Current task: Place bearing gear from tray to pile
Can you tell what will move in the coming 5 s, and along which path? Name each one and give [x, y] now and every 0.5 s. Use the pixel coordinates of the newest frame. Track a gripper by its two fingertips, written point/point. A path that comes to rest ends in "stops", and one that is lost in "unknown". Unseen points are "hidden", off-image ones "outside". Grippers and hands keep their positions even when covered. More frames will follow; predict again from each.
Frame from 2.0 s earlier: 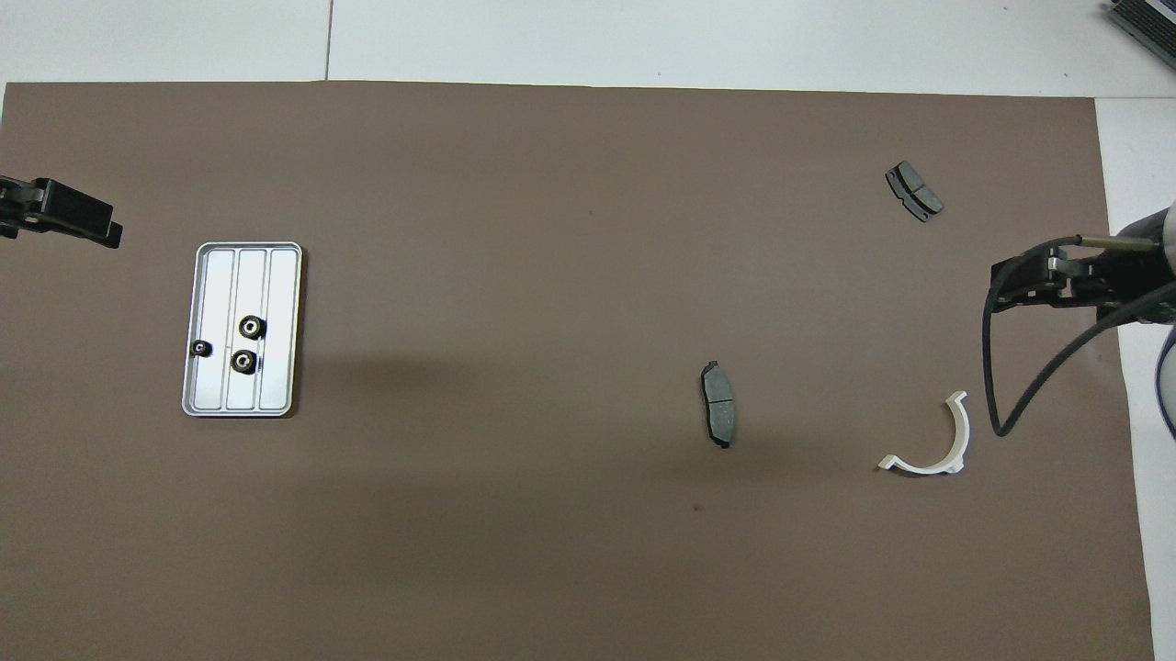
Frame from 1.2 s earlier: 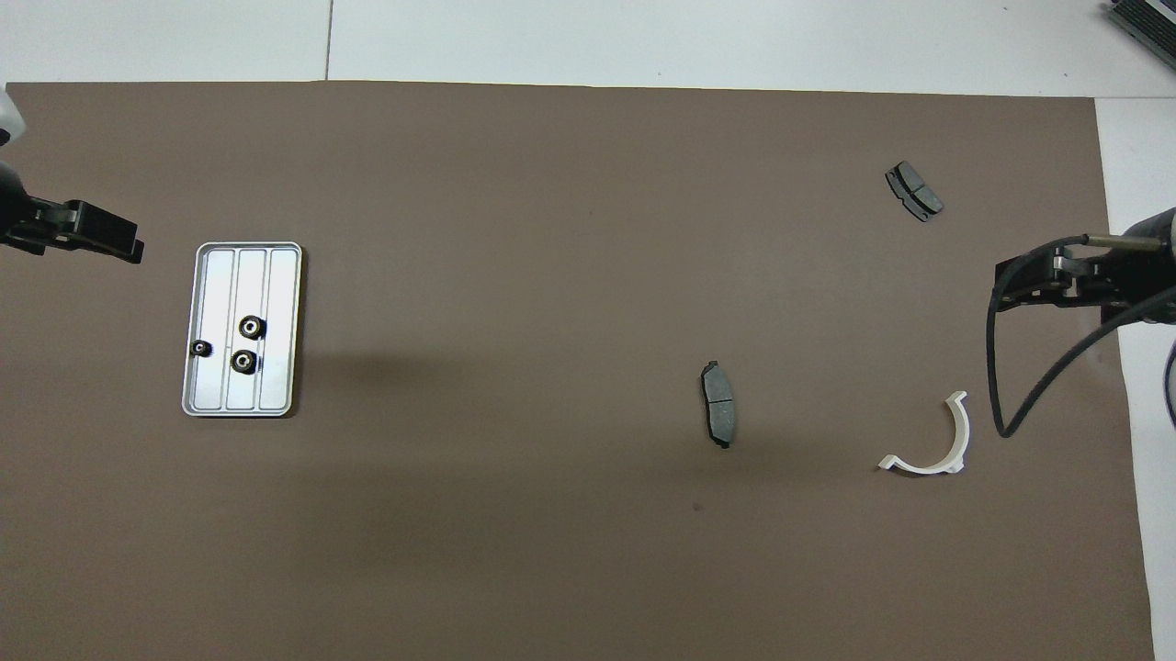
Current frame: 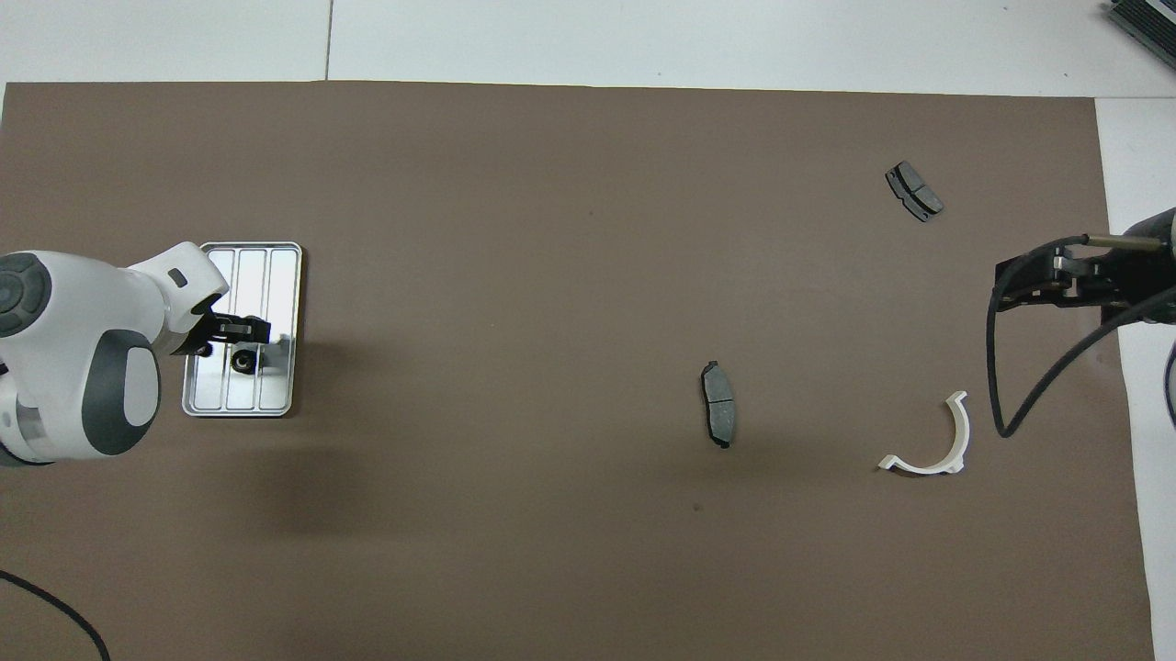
black bearing gear: [252, 327] [252, 327] [252, 293] [366, 276] [533, 336] hidden [575, 376] stops
robot's left gripper: [258, 330]/[210, 326] [272, 328]/[234, 324] [258, 317]/[233, 315] [355, 284]/[328, 285] [514, 340]/[488, 344] [588, 368]/[545, 374] [452, 278]/[385, 296] [296, 303]/[227, 312] [242, 343]/[183, 349] [249, 343]/[198, 350] [260, 356]/[217, 361]
robot's right gripper: [1098, 316]/[995, 301] [1098, 316]/[995, 301] [1098, 316]/[995, 301] [1098, 316]/[995, 301] [1097, 316]/[995, 301] [1104, 314]/[1001, 298] [998, 282]/[901, 274] [789, 287]/[707, 281] [663, 309]/[590, 309] [617, 338]/[552, 339] [601, 366]/[546, 367]

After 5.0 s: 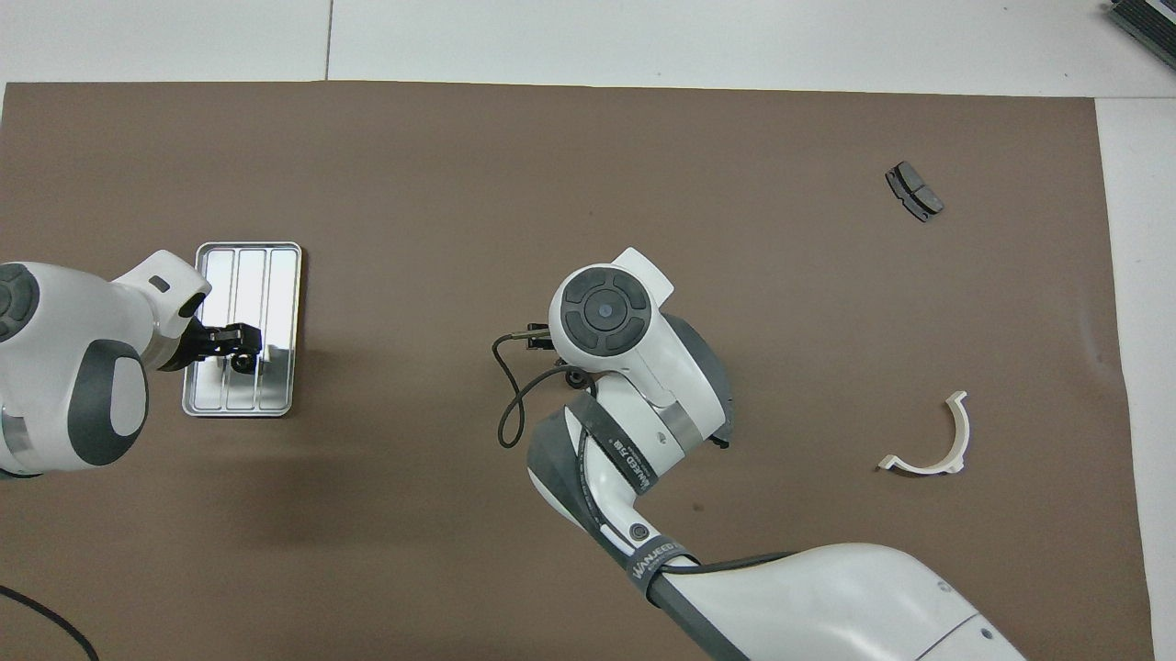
black bearing gear: [575, 376] hidden hidden hidden hidden hidden hidden [928, 314] [928, 314] hidden [928, 314]
black bearing gear: [242, 362] [244, 354] [245, 323] [365, 285] [487, 316] hidden hidden [564, 387] stops
robot's left gripper: [260, 356]/[217, 361] [248, 345]/[223, 348] [312, 288]/[287, 294] [405, 305]/[380, 312] [475, 325]/[451, 332] [571, 385]/[543, 390] [567, 348]/[502, 366] [349, 267]/[282, 287] [215, 310]/[151, 316] [221, 348]/[169, 352] [223, 349]/[177, 353]
robot's right gripper: [601, 365]/[546, 367] [592, 379]/[545, 379] [592, 381]/[553, 381] [591, 367]/[568, 366] [675, 308]/[650, 305] [825, 294]/[800, 292] [926, 307]/[902, 307] [941, 313]/[918, 313] [958, 295]/[893, 297] [832, 304]/[764, 303] [695, 346]/[627, 345]

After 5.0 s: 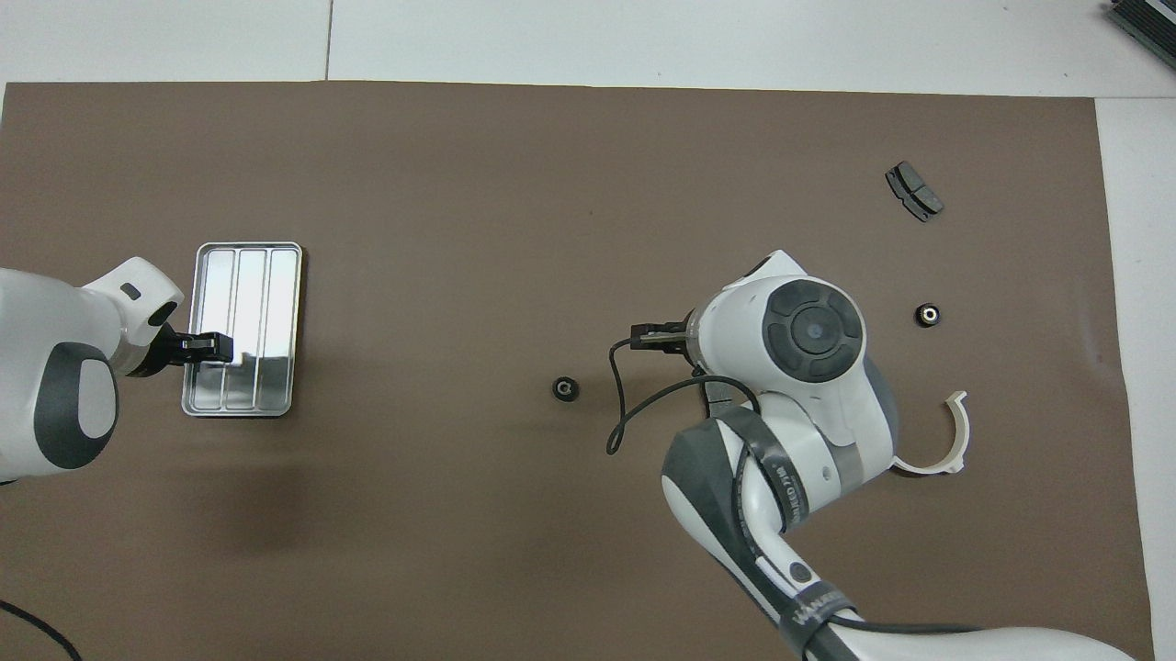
black bearing gear: [564, 387] [564, 387] hidden hidden hidden hidden hidden [823, 349] hidden [823, 349] [823, 349]
small black bearing gear: [200, 347] [200, 347] [217, 341] [231, 332] [351, 278] [508, 332] [588, 367] [568, 382] [568, 382] [568, 382] hidden
robot's left gripper: [223, 349]/[177, 353] [218, 346]/[178, 350] [222, 341]/[197, 346] [237, 317]/[220, 320] [360, 291]/[342, 296] [501, 332]/[484, 337] [598, 366]/[557, 379] [531, 285]/[467, 315] [334, 247]/[256, 265] [197, 259]/[107, 269] [191, 241]/[98, 248]
robot's right gripper: [698, 345]/[629, 344] [645, 358]/[579, 358] [603, 376]/[546, 377] [586, 383]/[542, 384] [594, 358]/[570, 357] [747, 313]/[721, 310] [818, 337]/[795, 336] [839, 333]/[793, 332] [754, 319]/[694, 319] [657, 341]/[598, 340] [597, 363]/[545, 362]

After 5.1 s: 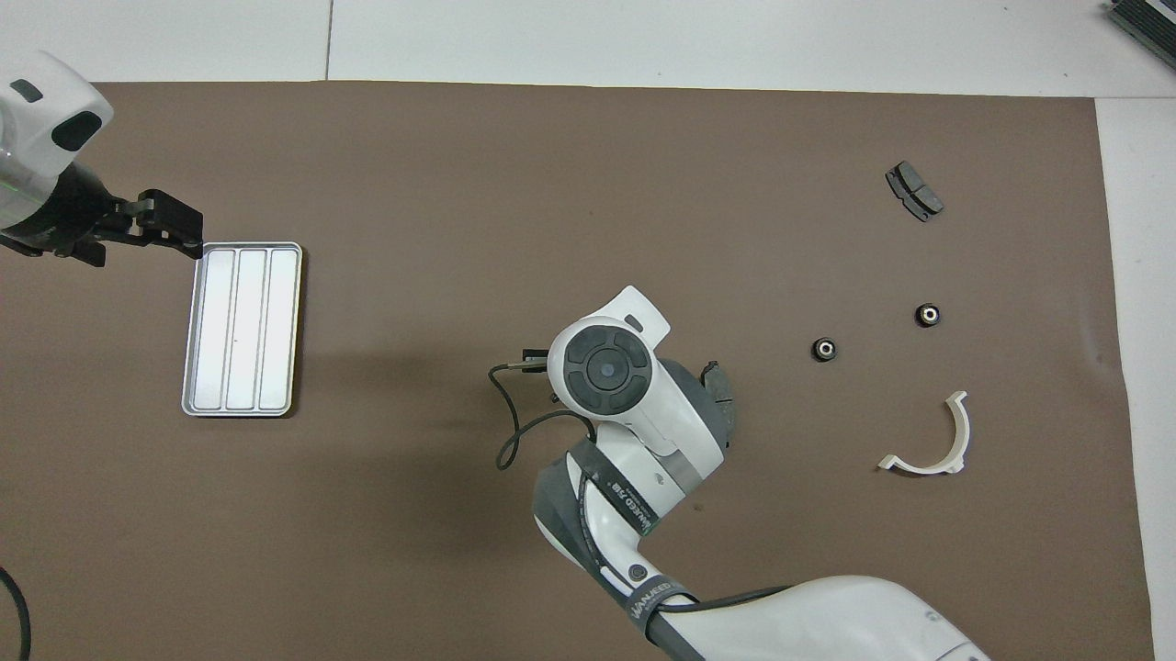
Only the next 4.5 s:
robot's left gripper: [193, 231]/[100, 238] [193, 193]/[101, 202] [202, 201]/[112, 209] [183, 201]/[93, 212] stops
robot's right gripper: [590, 369]/[541, 368] [581, 376]/[546, 375] [578, 379]/[553, 377] [616, 334]/[601, 331] [758, 259]/[742, 256] [839, 227]/[824, 225] [873, 210]/[834, 204] [965, 199]/[887, 195] [1058, 234]/[962, 233] [1101, 277]/[997, 276]

